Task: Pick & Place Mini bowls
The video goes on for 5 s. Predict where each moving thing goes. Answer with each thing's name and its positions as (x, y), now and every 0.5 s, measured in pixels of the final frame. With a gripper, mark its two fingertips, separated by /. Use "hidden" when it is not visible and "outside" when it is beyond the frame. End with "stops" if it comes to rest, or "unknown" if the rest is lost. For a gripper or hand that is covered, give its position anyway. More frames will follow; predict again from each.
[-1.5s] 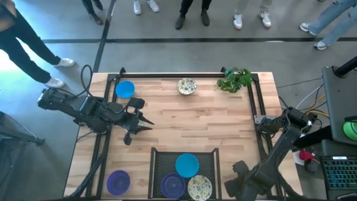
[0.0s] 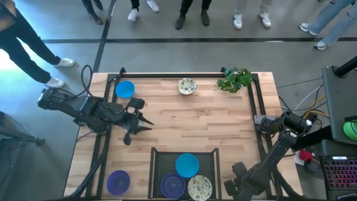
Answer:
blue bowl: hidden hidden hidden (239, 150) (228, 138) (219, 128) (206, 126) (196, 128) (189, 135) (186, 148) (188, 156)
robot's right gripper: (240, 185)/(242, 184) (242, 183)/(242, 183) (246, 170)/(246, 170) (231, 158)/(231, 158) (223, 148)/(223, 148) (217, 136)/(217, 136) (201, 135)/(201, 135) (194, 137)/(194, 137) (192, 147)/(192, 147) (190, 159)/(190, 159) (191, 167)/(191, 167)

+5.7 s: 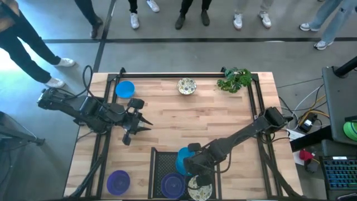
robot's left gripper: (152, 124)/(151, 128) (152, 124)/(151, 128) (152, 124)/(151, 128) (146, 122)/(145, 126) (139, 116)/(140, 119) (136, 115)/(138, 117) (140, 117)/(142, 119) (140, 122)/(142, 125) (141, 124)/(143, 127) stops
robot's right gripper: (192, 169)/(192, 169) (192, 171)/(191, 167) (187, 169)/(187, 167) (180, 154)/(180, 154) (175, 138)/(175, 138) (174, 130)/(174, 130) (174, 126)/(174, 126) (175, 126)/(175, 126) (175, 125)/(175, 125) stops

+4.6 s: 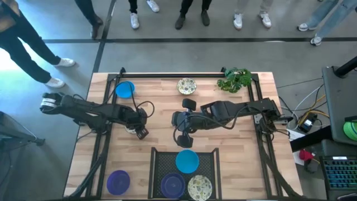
floral patterned bowl: (134, 123) (134, 123) (134, 123) (134, 122) (134, 122) (133, 120) (135, 116) (142, 114) (156, 113) (169, 117) (177, 121)
robot's left gripper: (142, 125)/(144, 127) (142, 125)/(144, 127) (142, 127)/(143, 130) (141, 127)/(142, 130) (139, 126)/(140, 129) (137, 127)/(138, 129) (137, 126)/(137, 126) (143, 124)/(143, 124) (156, 122)/(156, 123) (169, 126)/(169, 126) (175, 130)/(175, 130)
robot's right gripper: (175, 124)/(175, 124) (175, 123)/(175, 123) (175, 122)/(175, 122) (175, 121)/(175, 121) (175, 121)/(175, 121) (175, 121)/(175, 121) (175, 121)/(175, 121) (175, 121)/(175, 121) (179, 117)/(179, 117) (188, 112)/(188, 112) (192, 112)/(192, 111)

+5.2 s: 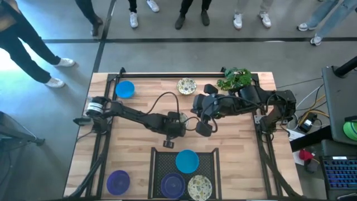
robot's left gripper: (177, 131)/(177, 131) (177, 132)/(177, 132) (177, 132)/(176, 134) (177, 132)/(177, 134) (179, 131)/(178, 133) (176, 129)/(176, 132) (170, 124)/(170, 127) (157, 111)/(158, 113) (151, 111)/(152, 112) stops

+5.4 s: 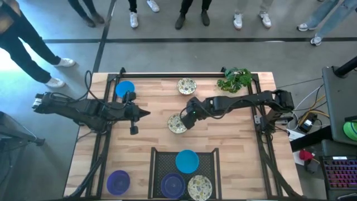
floral patterned bowl: (178, 123) (178, 123) (178, 123) (178, 123) (178, 123) (180, 123) (179, 124) (178, 125) (181, 133) (187, 150) (193, 165)
robot's right gripper: (187, 118)/(191, 114) (187, 120)/(191, 117) (185, 122)/(189, 119) (183, 121)/(187, 119) (183, 122)/(187, 119) (186, 122)/(187, 121) (185, 121)/(186, 121) (183, 119)/(183, 118) (184, 122)/(185, 122) (191, 146)/(191, 145) (200, 166)/(200, 165)

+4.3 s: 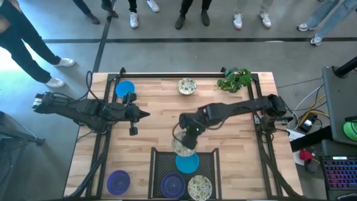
floral patterned bowl: (185, 144) (191, 159) (197, 174) (200, 182) (199, 183) (199, 184) (199, 184) (198, 184) (198, 184) (198, 187) (199, 188)
robot's right gripper: (188, 136)/(188, 136) (196, 159)/(196, 159) (204, 169)/(204, 169) (206, 175)/(206, 175) (204, 175)/(204, 174) (204, 175)/(204, 174) (203, 170)/(203, 169) (204, 171)/(204, 171) (196, 174)/(196, 173) stops

